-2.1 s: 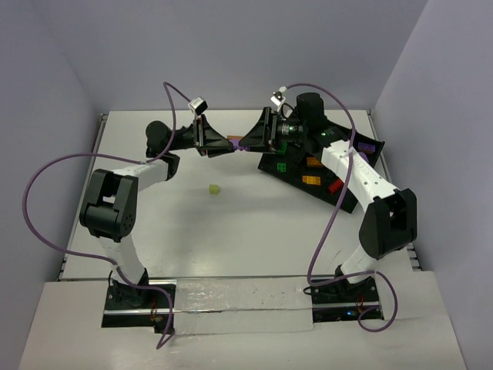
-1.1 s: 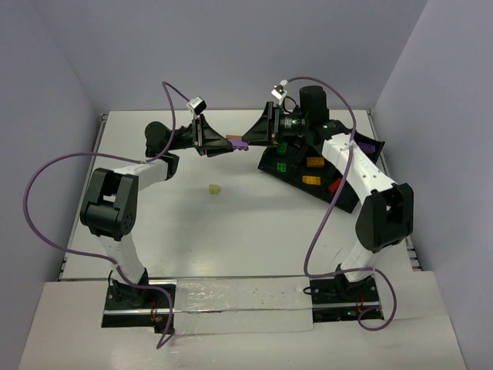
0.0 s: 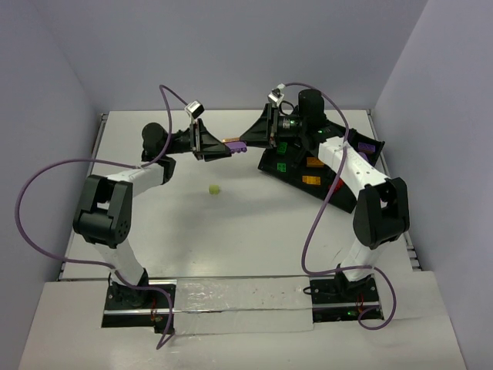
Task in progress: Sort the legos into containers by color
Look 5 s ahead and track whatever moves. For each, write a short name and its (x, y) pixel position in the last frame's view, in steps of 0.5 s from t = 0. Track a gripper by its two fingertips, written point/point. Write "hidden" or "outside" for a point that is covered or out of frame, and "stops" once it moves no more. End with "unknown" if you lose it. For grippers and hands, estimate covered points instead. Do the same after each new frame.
purple rounded lego: (236, 147) (237, 158) (236, 145) (236, 142) (241, 142) (247, 141) (252, 137) (252, 134) (253, 132) (263, 131) hidden
brown flat lego: (233, 140) (243, 134) (290, 129) (310, 123) (309, 128) (308, 132) stops
robot's left gripper: (231, 153)/(230, 150) (231, 162)/(231, 158) (231, 150)/(233, 146) (229, 146)/(233, 142) (235, 147)/(239, 144) (239, 142)/(244, 139) (246, 139)/(247, 136) (246, 138)/(247, 135) (245, 137)/(246, 133) (216, 136)/(226, 126) (206, 140)/(221, 130)
robot's right gripper: (241, 138)/(243, 142) (249, 132)/(251, 136) (301, 119)/(307, 124) (309, 120)/(316, 124) (304, 115)/(317, 123) (286, 122)/(298, 128) (263, 131)/(268, 134) (254, 137)/(256, 140) (253, 135)/(254, 137) (301, 128)/(307, 132) (371, 136)/(378, 142)

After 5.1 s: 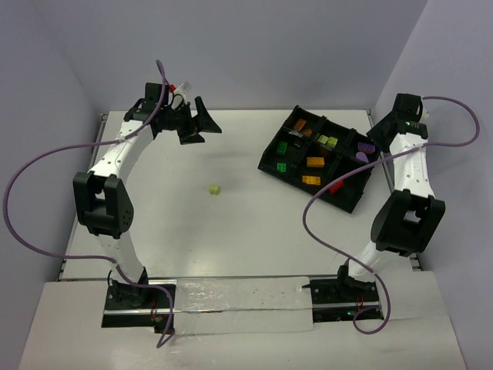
lime green square lego: (214, 189) (214, 189) (214, 189) (214, 189) (214, 189) (216, 185) (222, 163) (231, 133) (234, 129) stops
robot's left gripper: (205, 140)/(221, 130) (201, 146)/(219, 137) (197, 146)/(216, 137) (198, 164)/(218, 159) (205, 187)/(221, 186) (208, 192)/(218, 192) (223, 169)/(230, 167) (236, 135)/(237, 129) stops
robot's right gripper: (371, 138)/(377, 145) (362, 143)/(372, 153) (312, 136)/(325, 141) (254, 151)/(268, 151) (274, 138)/(289, 140) (274, 137)/(289, 140) (272, 134)/(287, 137) (273, 132)/(283, 136) (259, 142)/(269, 132) (244, 131)/(250, 120) (237, 134)/(240, 122)

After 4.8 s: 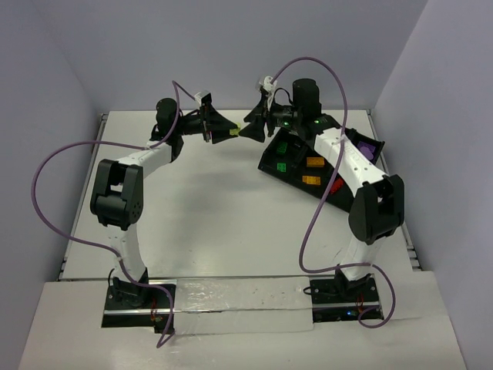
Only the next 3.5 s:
lime green square lego: (235, 130) (235, 130) (234, 129) (268, 120) hidden hidden (337, 133) (337, 133)
robot's left gripper: (238, 133)/(237, 126) (238, 134)/(237, 127) (237, 135)/(236, 125) (218, 133)/(221, 114) (203, 139)/(214, 122) (202, 145)/(213, 127) (201, 148)/(214, 131) (195, 140)/(209, 124)
robot's right gripper: (239, 133)/(243, 121) (234, 137)/(236, 128) (233, 134)/(234, 130) (258, 130)/(261, 127) (331, 127)/(336, 129) (339, 127)/(344, 130) (331, 123)/(347, 131) (340, 124)/(360, 136)

